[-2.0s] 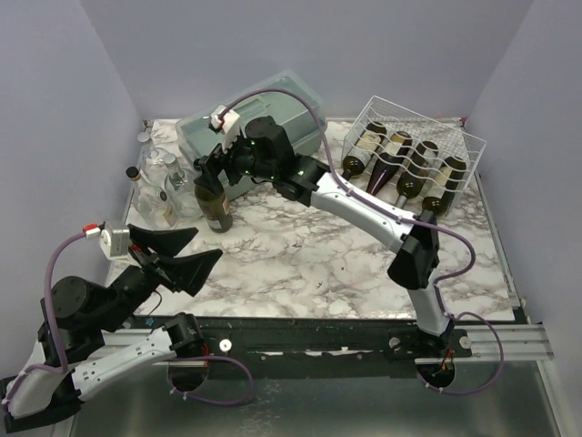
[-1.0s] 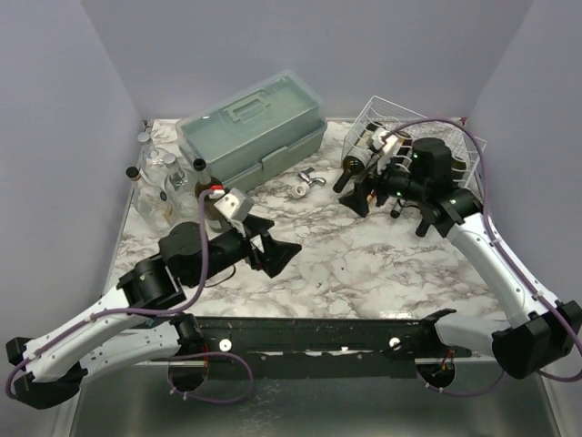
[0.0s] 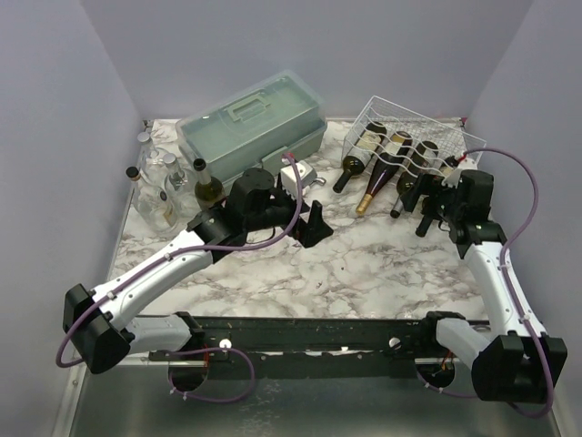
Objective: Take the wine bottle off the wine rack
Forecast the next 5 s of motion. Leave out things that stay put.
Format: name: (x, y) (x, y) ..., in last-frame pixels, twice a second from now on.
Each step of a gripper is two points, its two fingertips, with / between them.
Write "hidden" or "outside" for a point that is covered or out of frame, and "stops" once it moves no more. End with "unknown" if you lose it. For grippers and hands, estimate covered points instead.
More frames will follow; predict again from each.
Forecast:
green wine bottle with cream label: (443, 188) (443, 188) (443, 188) (443, 188) (443, 187) (443, 187) (439, 190) (439, 195) (437, 201) (437, 206) (437, 211)
robot's right gripper: (403, 196)/(432, 203) (414, 217)/(439, 230) (415, 216)/(433, 227) (416, 215)/(430, 225) (419, 214)/(430, 221) (420, 215)/(427, 220) (421, 217)/(428, 222) (423, 222)/(430, 228) (424, 228)/(431, 233) (426, 232)/(433, 238) (425, 237)/(432, 243)

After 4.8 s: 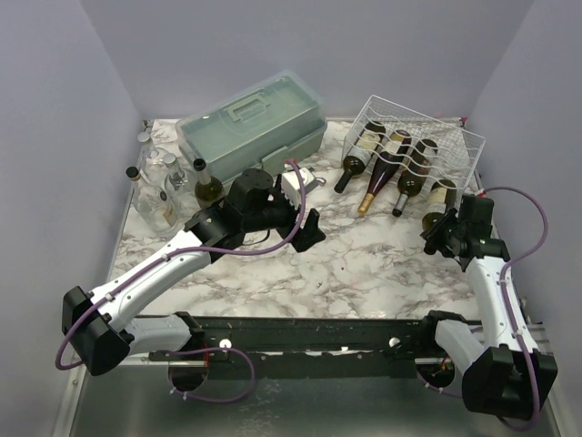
green wine bottle with cream label: (437, 208) (437, 213) (434, 219) (430, 225) (423, 226) (415, 218) (408, 204) (401, 190) (392, 191) (384, 195) (377, 214)
robot's left gripper: (305, 211)/(325, 236) (305, 211)/(325, 236) (305, 210)/(325, 236) (305, 210)/(325, 236) (306, 211)/(325, 236) (305, 211)/(323, 239) (306, 212)/(321, 243) (306, 213)/(320, 245) (305, 215)/(319, 248) (309, 223)/(317, 259) (311, 223)/(318, 260)
robot's right gripper: (426, 235)/(433, 241) (425, 240)/(432, 246) (422, 245)/(429, 251) (417, 255)/(424, 261) (417, 254)/(424, 260) (410, 255)/(417, 259) (406, 250)/(413, 253) (409, 225)/(416, 226) (410, 225)/(417, 224) (418, 226)/(424, 220) (419, 230)/(423, 221)

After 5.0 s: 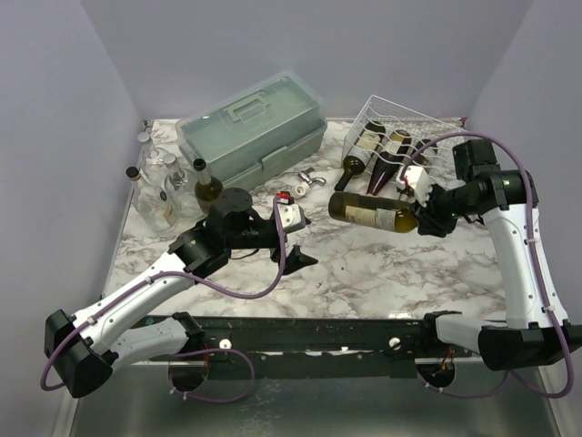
green wine bottle with cream label: (376, 214) (362, 229) (358, 234) (367, 236) (370, 241) (372, 246) (372, 251) stops
robot's left gripper: (311, 223)/(318, 260) (312, 224)/(319, 260) (313, 225)/(320, 261) (313, 225)/(319, 261) (313, 226)/(319, 262) (314, 226)/(320, 262) (315, 227)/(321, 263) (351, 241)/(360, 273) (373, 233)/(387, 263) (379, 234)/(391, 258) (378, 234)/(390, 258)
robot's right gripper: (420, 230)/(423, 221) (407, 230)/(407, 220) (404, 222)/(400, 212) (410, 214)/(402, 207) (407, 217)/(398, 212) (407, 224)/(398, 220) (403, 223)/(394, 219) (401, 223)/(391, 219) (398, 224)/(388, 220) (397, 224)/(388, 220) (409, 232)/(375, 218)

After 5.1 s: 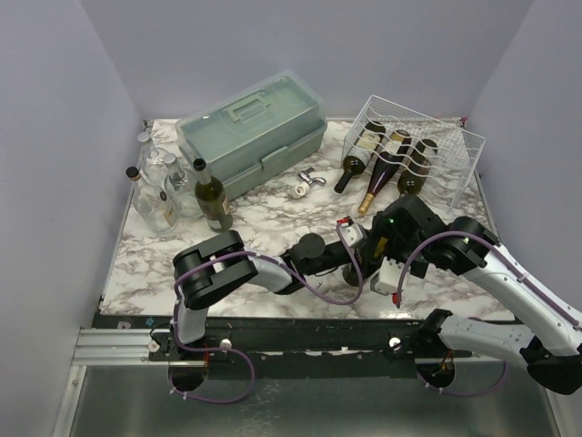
green wine bottle with cream label: (368, 252) (367, 250) (364, 250) (360, 252) (356, 254) (354, 256) (354, 257) stops
robot's left gripper: (378, 235)/(390, 258) (372, 236)/(384, 260) (362, 238)/(375, 262) (358, 239)/(371, 262) (351, 239)/(367, 265) (342, 241)/(359, 269) (331, 234)/(349, 264) (345, 219)/(360, 250) (361, 226)/(370, 244) (365, 228)/(372, 242) (367, 230)/(371, 240)
robot's right gripper: (407, 234)/(374, 220) (397, 241)/(372, 219) (371, 235)/(372, 192) (362, 204)/(390, 173) (358, 178)/(392, 167) (378, 161)/(409, 159) (379, 200)/(403, 195) (388, 200)/(411, 197) stops

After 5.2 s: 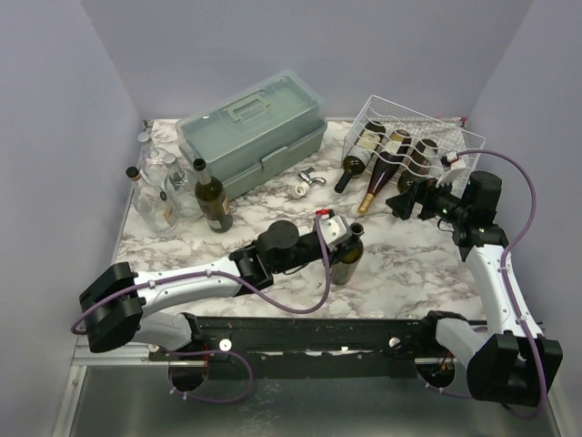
green wine bottle with cream label: (346, 258) (296, 236) (256, 243) (218, 238) (193, 230) (186, 224) (184, 220) stops
robot's left gripper: (356, 230)/(361, 240) (292, 203)/(300, 209) (257, 210)/(266, 215) (206, 208)/(216, 209) (172, 202)/(183, 200) (160, 194)/(170, 191) (161, 189)/(170, 186) (154, 185)/(175, 179) (140, 187)/(178, 175) (172, 185)/(209, 184) (210, 192)/(239, 199)

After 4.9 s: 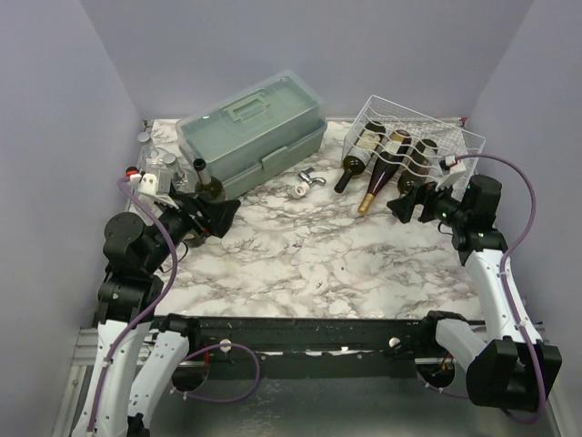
robot's left gripper: (210, 192)/(239, 199) (260, 207)/(285, 222) (281, 200)/(306, 219) (281, 205)/(305, 225) (280, 204)/(304, 224) stops
robot's right gripper: (389, 202)/(414, 196) (387, 207)/(410, 199) (385, 210)/(408, 203) (396, 204)/(422, 208) (398, 191)/(424, 203) (395, 192)/(417, 204) (391, 188)/(412, 199) (389, 193)/(407, 204) (390, 192)/(405, 202) (394, 196)/(401, 202) (397, 199)/(404, 204)

